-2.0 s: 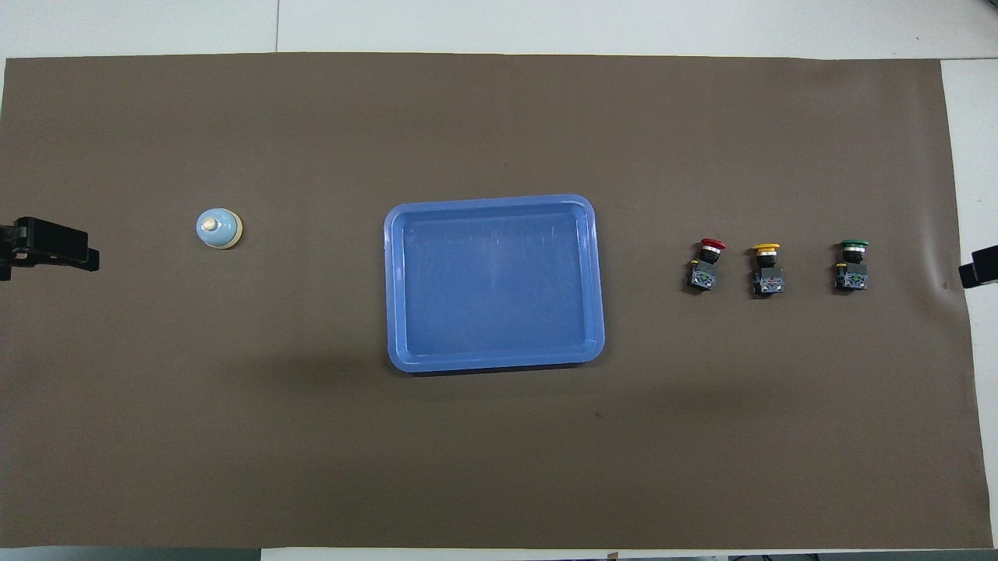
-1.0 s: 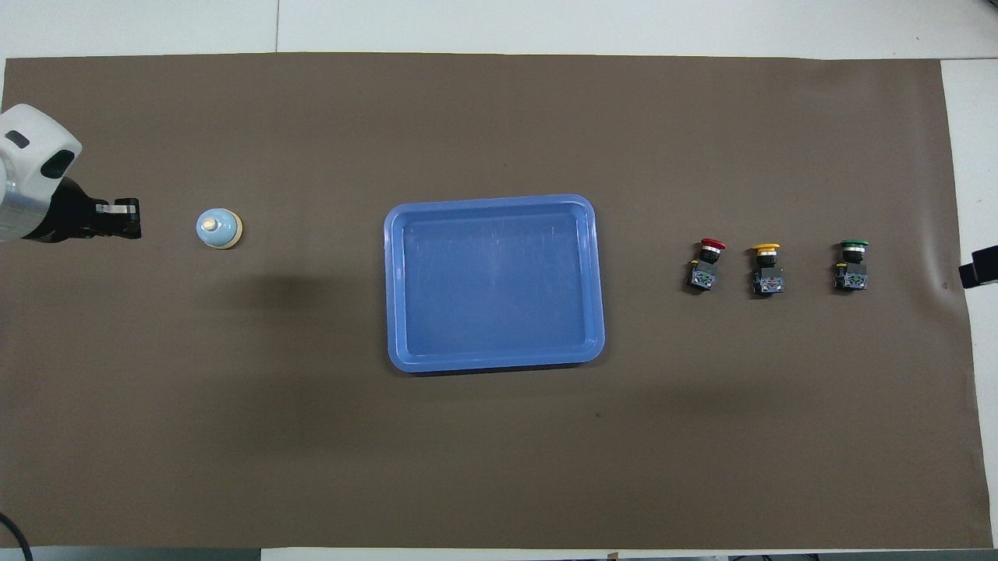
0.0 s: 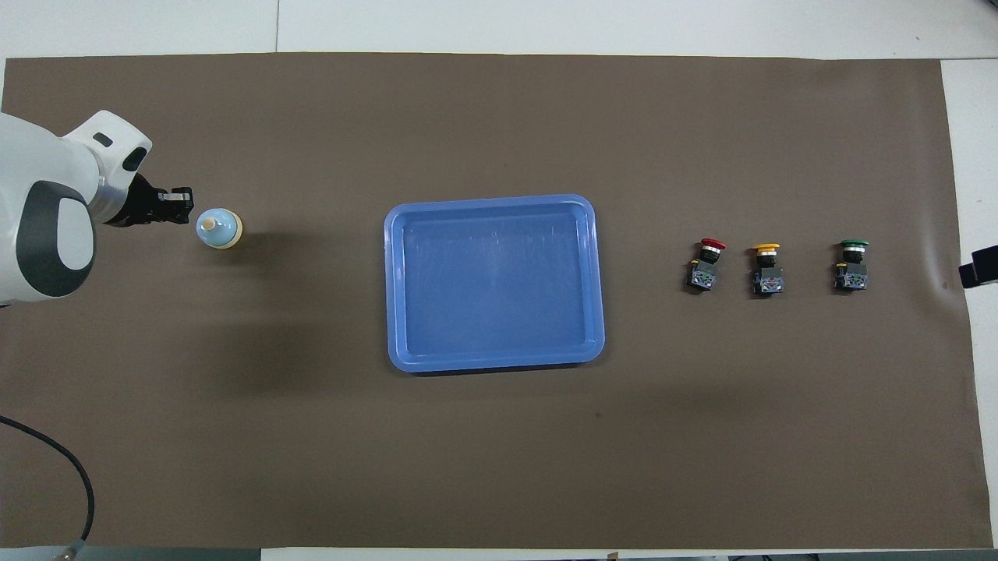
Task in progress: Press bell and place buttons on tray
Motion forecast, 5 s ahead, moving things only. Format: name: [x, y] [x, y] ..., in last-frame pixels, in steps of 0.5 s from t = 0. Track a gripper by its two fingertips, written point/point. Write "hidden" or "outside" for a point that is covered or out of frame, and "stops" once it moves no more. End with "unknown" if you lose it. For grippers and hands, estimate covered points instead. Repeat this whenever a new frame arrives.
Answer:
robot's left gripper: [179, 212]/[179, 212] [193, 208]/[192, 208] [205, 211]/[204, 211] [202, 210]/[201, 210] [129, 215]/[97, 223] [96, 247]/[17, 268] [99, 260]/[19, 279] [97, 266]/[15, 282] stops
robot's right gripper: outside/[973, 275] outside/[973, 275] outside/[973, 275] outside/[973, 275] outside/[975, 277] outside/[977, 282] outside/[961, 290] [904, 289]/[824, 286] [815, 279]/[747, 271] [765, 268]/[706, 259] [747, 277]/[691, 267]

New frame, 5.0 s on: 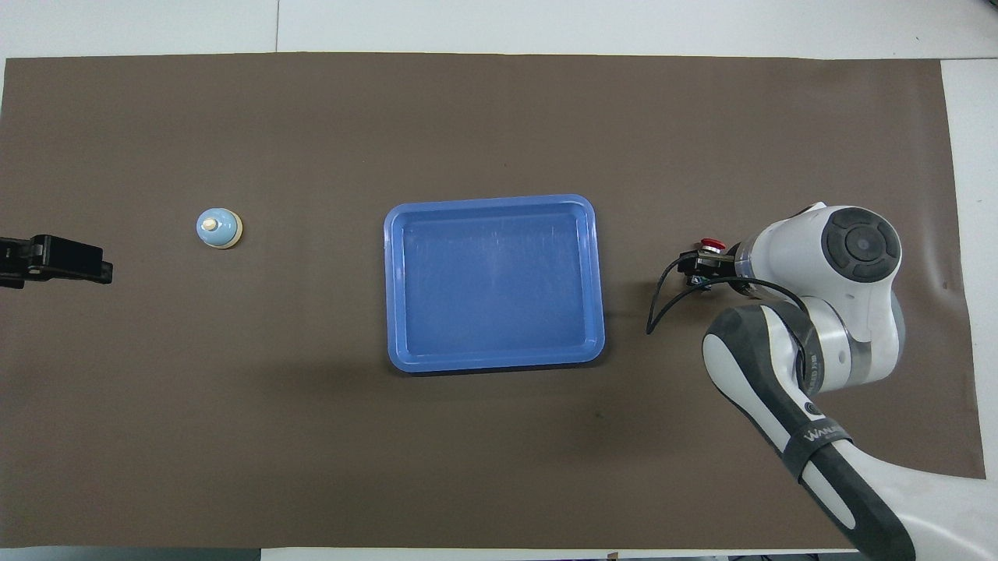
red push button: [705, 265] [705, 265] [705, 265] [706, 263] hidden hidden hidden hidden [549, 293] stops
robot's right gripper: [746, 278]/[690, 268] [735, 280]/[682, 270] [714, 275]/[686, 270] [711, 272]/[688, 267] [620, 277]/[593, 274] [557, 304]/[533, 305] [564, 301]/[533, 302] [614, 283]/[555, 278] [752, 246]/[689, 238] [815, 262]/[757, 263] [809, 274]/[754, 279]

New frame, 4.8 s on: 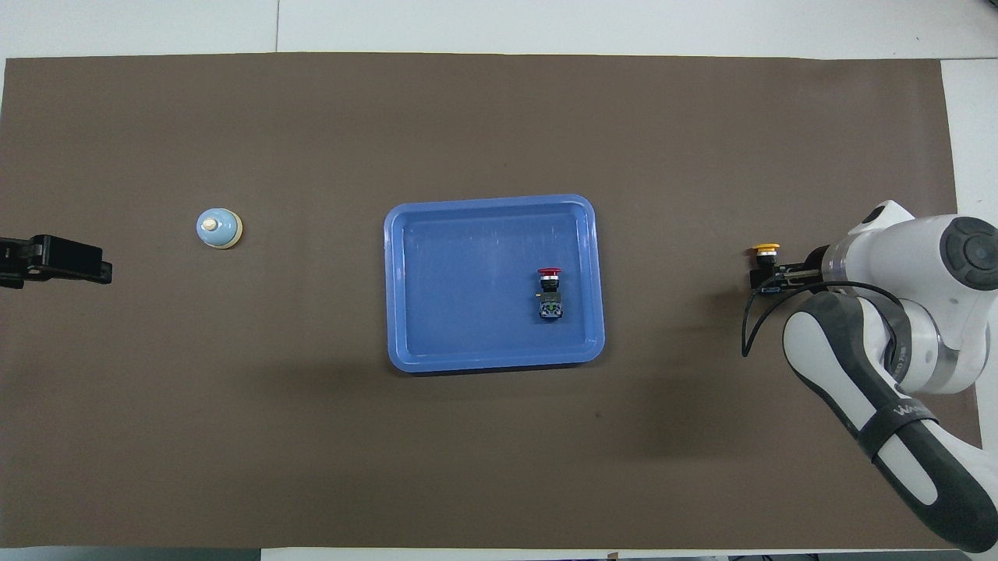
yellow push button: [767, 270] [767, 270] [768, 269] [762, 258] [687, 232] hidden hidden hidden [494, 274] stops
robot's right gripper: [812, 275]/[757, 278] [805, 271]/[750, 275] [790, 273]/[753, 276] [779, 269]/[755, 271] [700, 236]/[674, 236] [557, 274]/[531, 275] [503, 278]/[480, 279] [517, 281]/[477, 282] [627, 232]/[564, 224] [816, 221]/[750, 218] [901, 260]/[841, 262]

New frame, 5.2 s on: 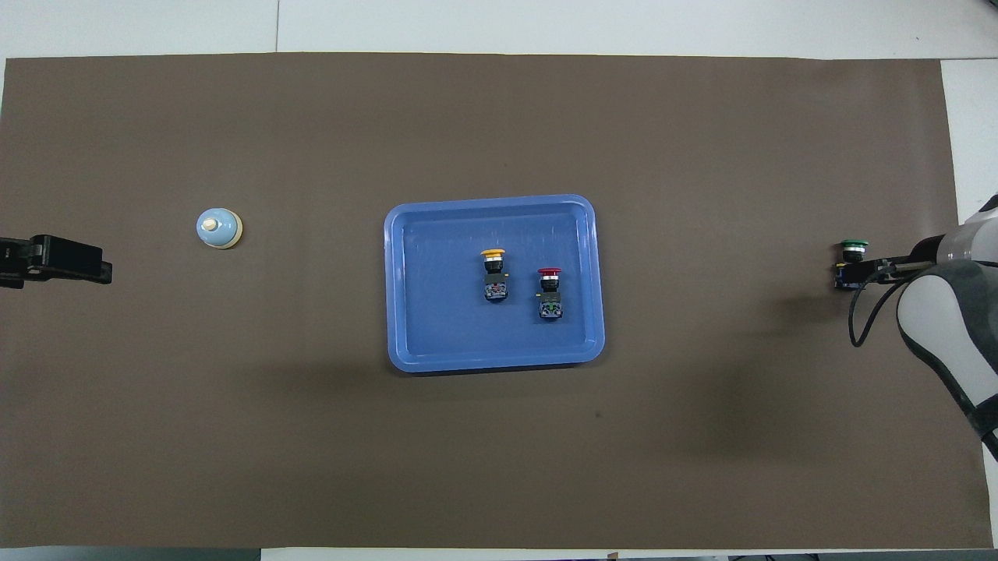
green push button: [851, 265] [851, 265] [852, 265] [854, 262] [838, 252] [691, 221] hidden hidden hidden hidden hidden
robot's right gripper: [907, 270]/[848, 274] [893, 275]/[836, 279] [884, 274]/[830, 278] [867, 270]/[843, 271] [856, 257]/[831, 259] [708, 230]/[680, 229] [556, 281]/[528, 280] [477, 285]/[452, 284] [463, 293]/[439, 293] [454, 303]/[423, 305] [475, 299]/[418, 301]

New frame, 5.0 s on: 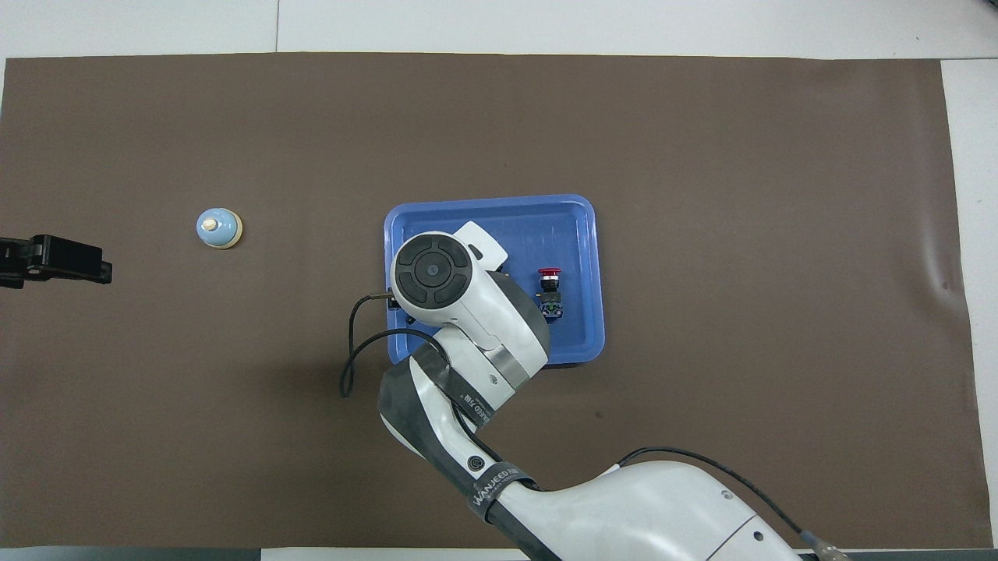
robot's left gripper: [95, 272]/[14, 278] [95, 272]/[14, 278] [95, 272]/[14, 278] [95, 272]/[14, 278] [95, 272]/[14, 278] [93, 250]/[38, 255] [128, 226]/[128, 226] [170, 204]/[169, 204] [188, 203]/[187, 203] [199, 219]/[199, 219] [201, 219]/[201, 219]
robot's right gripper: [473, 301]/[417, 303] [574, 244]/[508, 234] [741, 214]/[664, 206] [913, 228]/[828, 230] [993, 251]/[904, 257] outside/[925, 266] outside/[915, 267] stops

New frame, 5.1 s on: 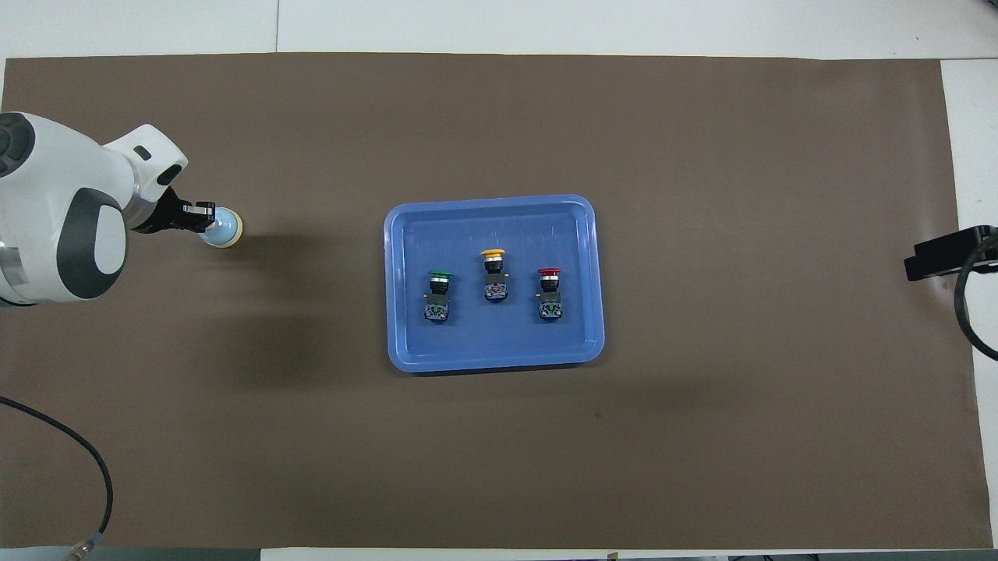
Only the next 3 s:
robot's left gripper: [198, 221]/[197, 221] [114, 224]/[91, 226] [87, 265]/[3, 271] [95, 278]/[11, 282] [100, 282]/[16, 285] stops

